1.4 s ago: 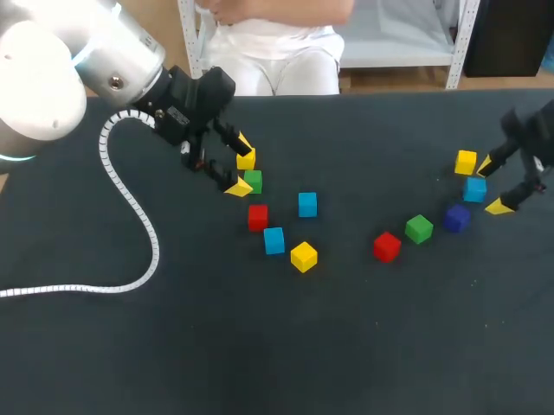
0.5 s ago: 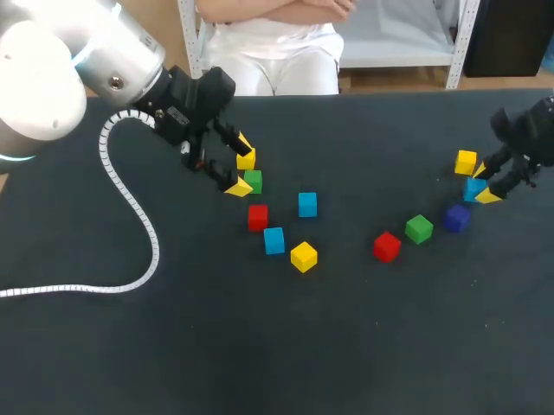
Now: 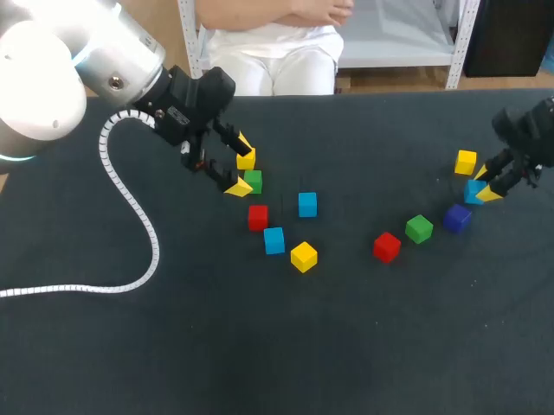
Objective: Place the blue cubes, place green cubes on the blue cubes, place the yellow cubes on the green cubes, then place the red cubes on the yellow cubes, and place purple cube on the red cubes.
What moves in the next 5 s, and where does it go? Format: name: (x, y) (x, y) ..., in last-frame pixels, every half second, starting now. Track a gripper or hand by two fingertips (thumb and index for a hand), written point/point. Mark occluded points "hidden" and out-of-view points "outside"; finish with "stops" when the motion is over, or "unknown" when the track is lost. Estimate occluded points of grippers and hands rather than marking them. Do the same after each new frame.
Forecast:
blue cube: (475, 192) (468, 187) (460, 182) (453, 177) (448, 178) (446, 177) (425, 182) (398, 188) (375, 196) (356, 198) (349, 204)
robot's right gripper: (480, 197)/(478, 185) (485, 186)/(484, 175) (479, 176)/(479, 164) (460, 182)/(458, 169) (451, 183)/(450, 170) (451, 183)/(450, 170) (422, 182)/(418, 167) (393, 197)/(390, 182) (381, 198)/(378, 184) (362, 203)/(358, 189) (354, 211)/(351, 199)

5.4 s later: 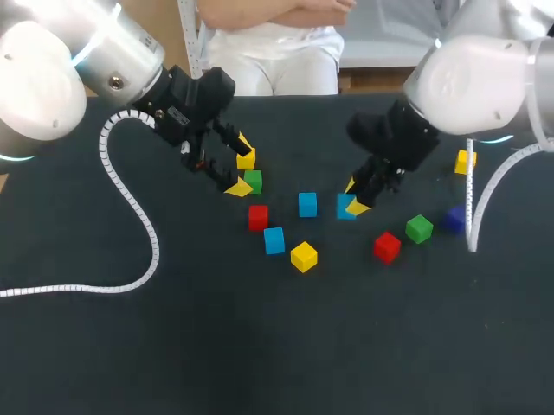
blue cube: (346, 207) (348, 205) (348, 205) (352, 213) (342, 212) (336, 211) (335, 210) (334, 209) (333, 207) stops
robot's right gripper: (351, 211)/(350, 199) (353, 209)/(351, 197) (353, 209)/(351, 197) (357, 217)/(355, 206) (346, 217)/(343, 205) (342, 214)/(340, 202) (341, 215)/(338, 204) (338, 211)/(336, 200) stops

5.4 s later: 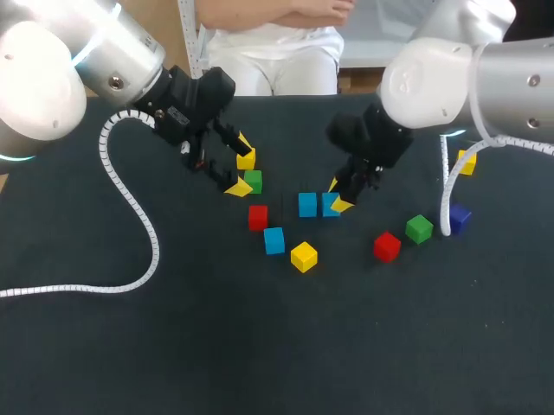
robot's left gripper: (247, 154)/(246, 190) (247, 154)/(246, 190) (247, 154)/(246, 190) (247, 154)/(246, 190) (247, 154)/(246, 190) (247, 154)/(246, 190) (247, 154)/(246, 190) (247, 179)/(247, 213) (236, 200)/(237, 230) (233, 197)/(232, 227) (234, 190)/(234, 219)
robot's right gripper: (336, 208)/(334, 198) (338, 216)/(332, 189) (346, 213)/(340, 183) (369, 202)/(361, 171) (382, 203)/(374, 171) (392, 201)/(384, 169) (397, 202)/(389, 169) stops

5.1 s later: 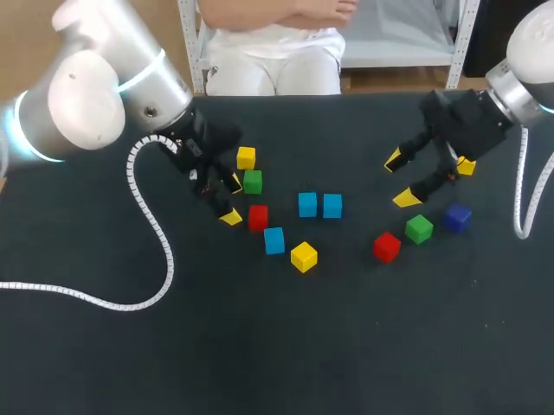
red cube: (258, 218) (260, 218) (261, 218) (261, 218) (261, 218) (261, 218) (261, 218) (261, 218) (244, 226) (226, 234) (213, 242)
robot's left gripper: (237, 191)/(236, 220) (245, 184)/(244, 212) (244, 193)/(243, 219) (242, 206)/(242, 234) (248, 198)/(248, 231) (254, 201)/(253, 231) (258, 198)/(256, 229) (259, 205)/(256, 226) (250, 215)/(250, 225) (221, 229)/(222, 239) (199, 236)/(202, 248)

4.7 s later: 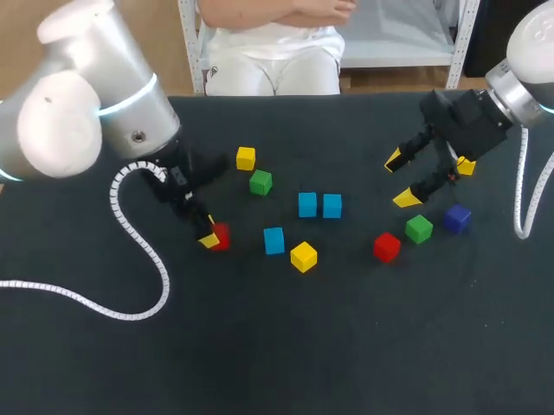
blue cube: (274, 240) (274, 240) (274, 240) (274, 240) (274, 240) (274, 240) (274, 240) (274, 240) (274, 240) (275, 232) (274, 225)
red cube: (219, 237) (208, 245) stops
human hand: (331, 0)/(355, 2) (328, 0)/(351, 5) (319, 1)/(352, 7) (316, 1)/(352, 6) (317, 0)/(349, 3) (320, 0)/(349, 3) stops
robot's left gripper: (211, 233)/(212, 243) (197, 234)/(203, 255) (233, 202)/(239, 239) (249, 214)/(255, 250) (256, 214)/(261, 248) (260, 218)/(265, 251) (259, 219)/(265, 252) (263, 221)/(270, 253) (264, 222)/(271, 254) (266, 232)/(269, 243) (265, 227)/(267, 239)

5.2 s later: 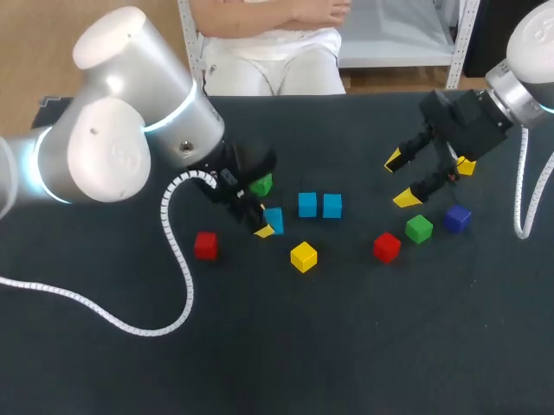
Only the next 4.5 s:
blue cube: (273, 221) (270, 208) (279, 208) (281, 208) stops
robot's left gripper: (264, 221)/(267, 233) (261, 207)/(264, 219) (272, 205)/(275, 217) (270, 211)/(273, 222) (274, 209)/(277, 220) stops

